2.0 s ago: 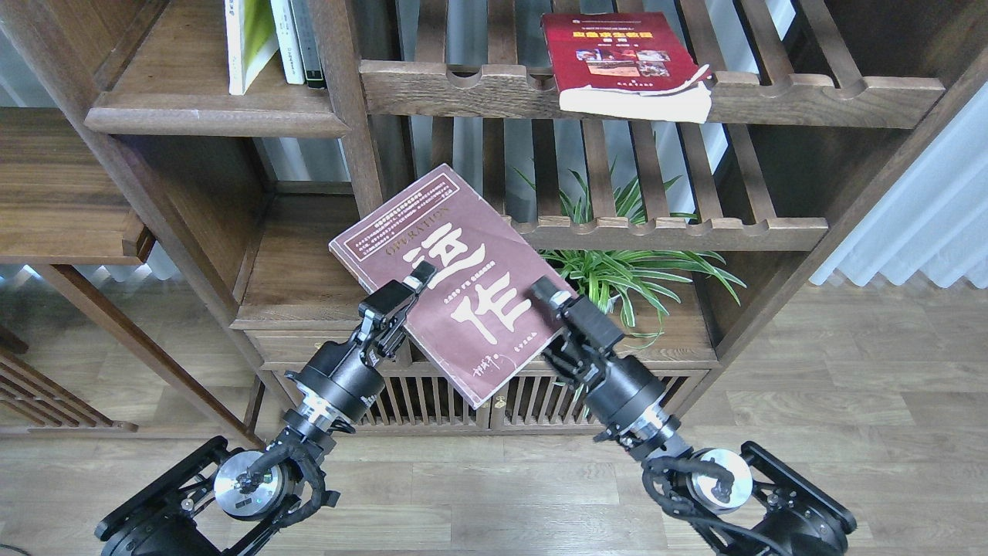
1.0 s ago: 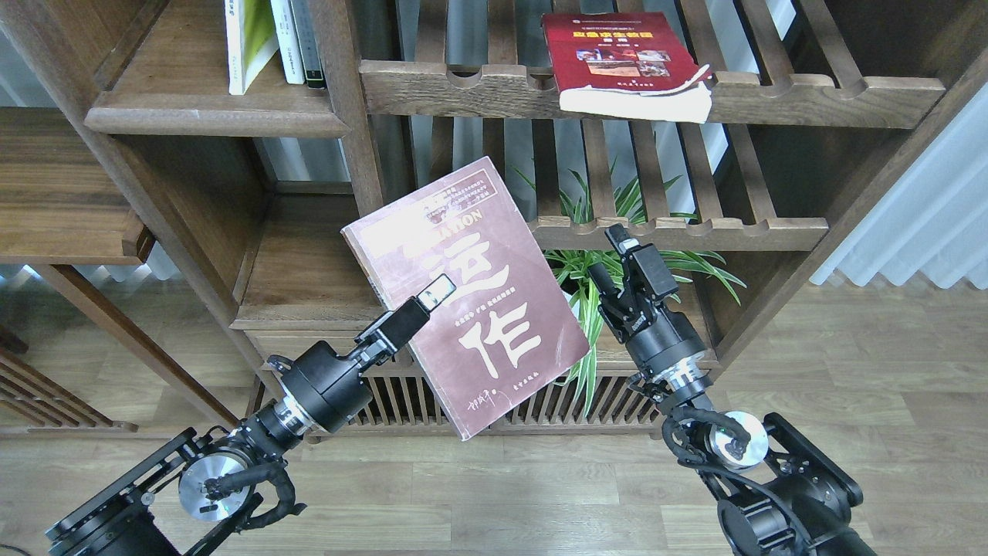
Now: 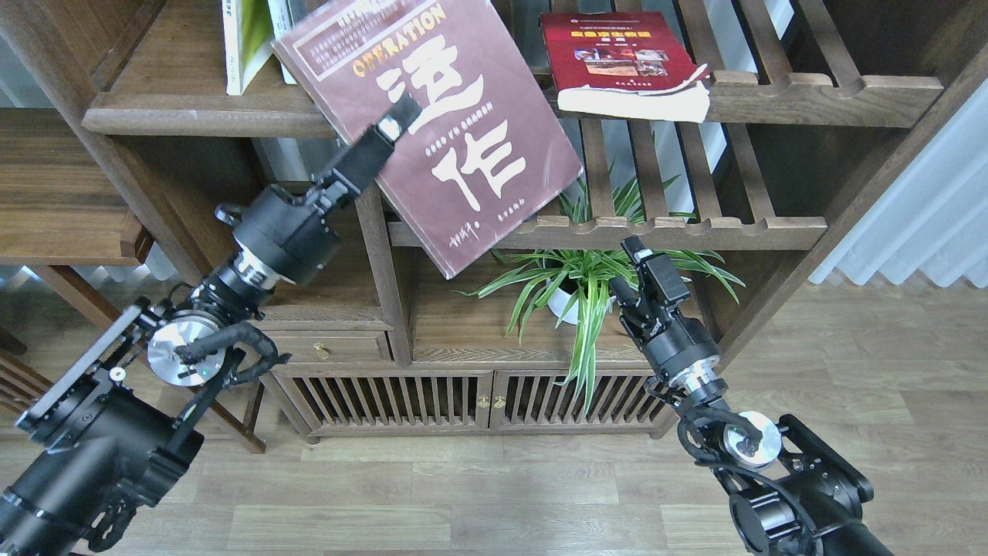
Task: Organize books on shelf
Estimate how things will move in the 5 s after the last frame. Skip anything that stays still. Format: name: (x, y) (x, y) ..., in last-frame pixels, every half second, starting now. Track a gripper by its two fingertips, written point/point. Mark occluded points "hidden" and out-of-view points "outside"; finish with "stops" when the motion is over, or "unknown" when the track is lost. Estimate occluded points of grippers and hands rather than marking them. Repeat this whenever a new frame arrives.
mauve book with white characters: (431, 120) (364, 62) (286, 28) (172, 17) (104, 15) (69, 18) (49, 19) (84, 14) (132, 13) (171, 15) (188, 25)
robot's left gripper: (418, 92)/(422, 96) (325, 9)/(330, 14) outside outside outside outside outside outside outside outside outside
robot's right gripper: (647, 253)/(591, 274) (644, 244)/(587, 265) (628, 243)/(572, 265) (584, 256)/(530, 281) (558, 269)/(505, 299) (536, 281)/(485, 316) (518, 283)/(468, 321) stops

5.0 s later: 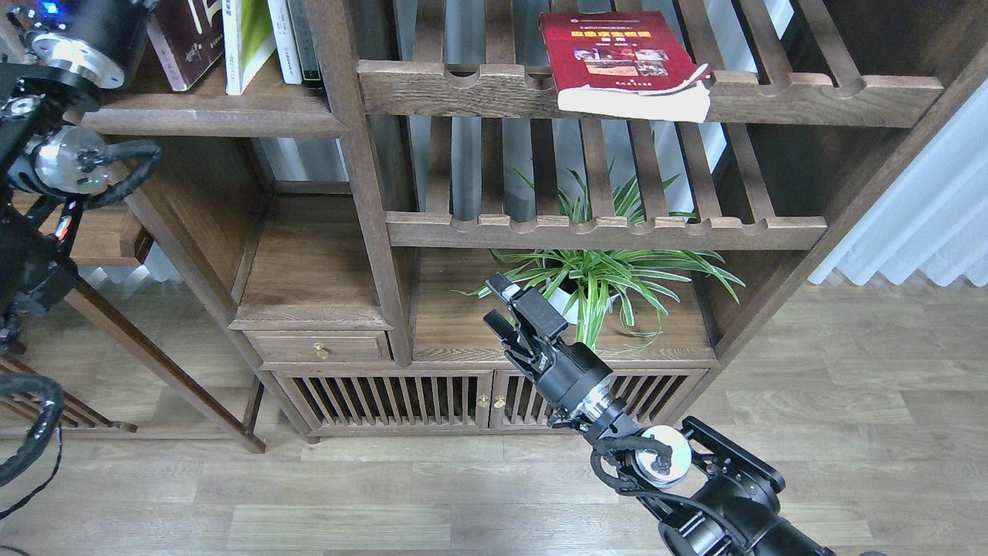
robot's left gripper: outside outside outside outside outside outside outside (188, 42)/(286, 88) (222, 64)/(313, 110) (250, 84)/(335, 131) (263, 92)/(346, 139)
robot's right gripper: (515, 280)/(464, 319) (515, 280)/(464, 319) (517, 280)/(466, 318) (522, 276)/(470, 313) (523, 259)/(470, 296) (571, 168)/(507, 200) (600, 125)/(532, 162) (627, 77)/(554, 111) (642, 67)/(572, 99) (641, 54)/(582, 81) (640, 71)/(597, 91)

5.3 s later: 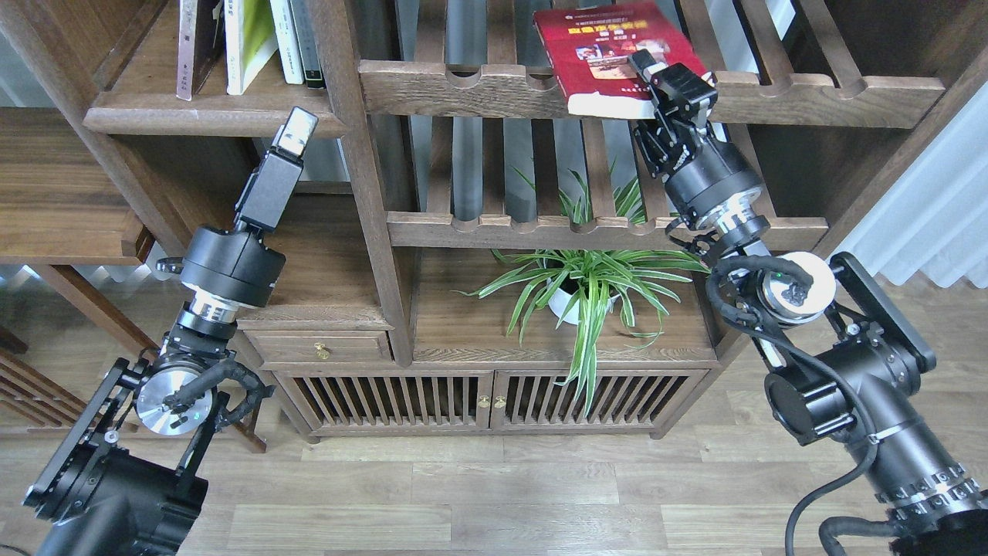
red book with yellow title: (622, 59) (645, 40) (579, 82) (525, 131) (489, 187) (479, 207) (467, 229) (451, 253) (442, 264) stops
robot's left gripper: (267, 95)/(349, 142) (271, 140)/(348, 183) (306, 168)/(376, 210) (327, 160)/(395, 204) (362, 179)/(427, 222) (367, 195)/(432, 237) (375, 207)/(438, 245) (384, 221)/(445, 255) (389, 227)/(446, 255) (398, 224)/(430, 240) (416, 239)/(433, 249)
robot's right gripper: (639, 67)/(620, 75) (648, 49)/(645, 50) (592, 105)/(589, 106) (551, 159)/(549, 161) (514, 214)/(511, 216) (512, 224)/(508, 227) (493, 249)/(490, 252) (474, 280)/(470, 283) (465, 285)/(461, 288) stops

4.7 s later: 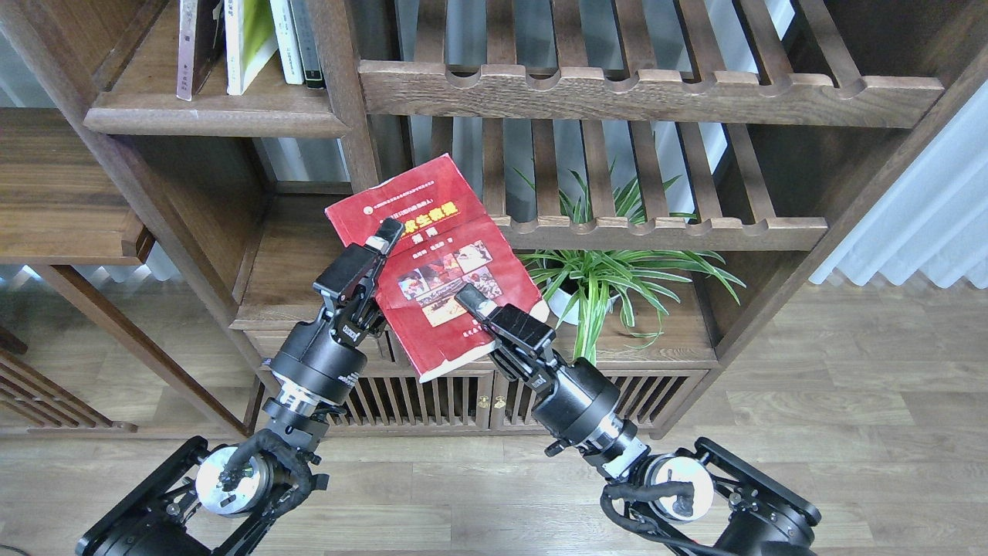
red book with yellow title: (435, 267) (435, 263) (435, 259) (428, 252) (414, 235) (400, 216) (385, 176) (342, 61) (272, 12) hidden hidden
robot's left gripper: (404, 226)/(428, 238) (423, 245)/(432, 251) (426, 258)/(430, 261) (421, 257)/(424, 260) (416, 257)/(416, 257) (397, 222)/(397, 222) (379, 178)/(379, 178) (294, 5)/(294, 5) outside outside outside
robot's right gripper: (458, 293)/(455, 296) (460, 286)/(457, 289) (468, 273)/(465, 276) (488, 256)/(453, 283) (526, 225)/(468, 263) (579, 179)/(514, 209) (586, 176)/(520, 206) (582, 178)/(516, 209) (573, 170)/(507, 203) (548, 175)/(481, 212) (508, 197)/(443, 242)

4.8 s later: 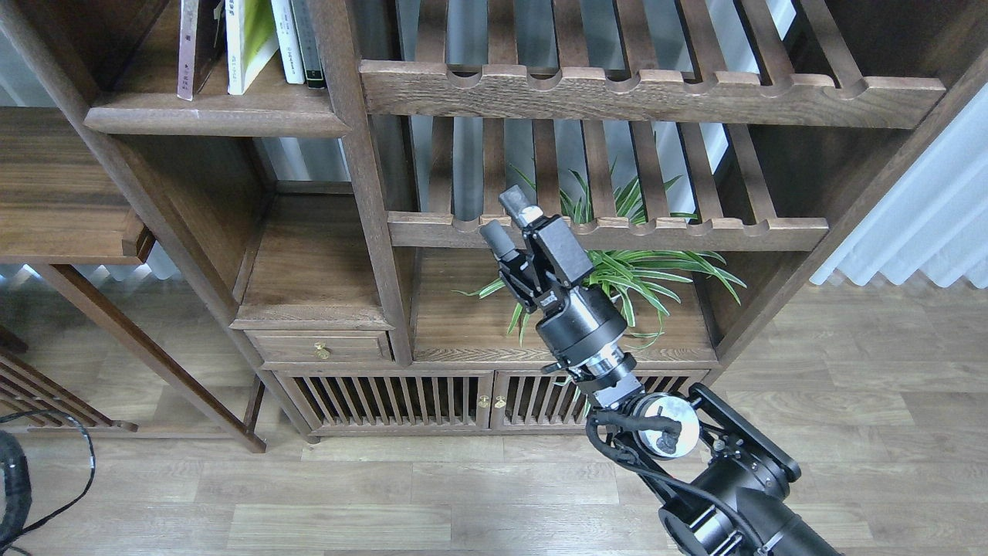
red book with yellow title: hidden hidden hidden hidden hidden (143, 6) (150, 15) (154, 30) (159, 37) stops
robot's right gripper: (521, 191)/(455, 233) (504, 201)/(439, 247) (487, 214)/(423, 264) (480, 222)/(418, 272) (481, 225)/(419, 274) (473, 230)/(412, 282) (474, 230)/(413, 281) (473, 230)/(413, 281) (473, 229)/(412, 280) (479, 205)/(417, 256) (487, 190)/(425, 238)

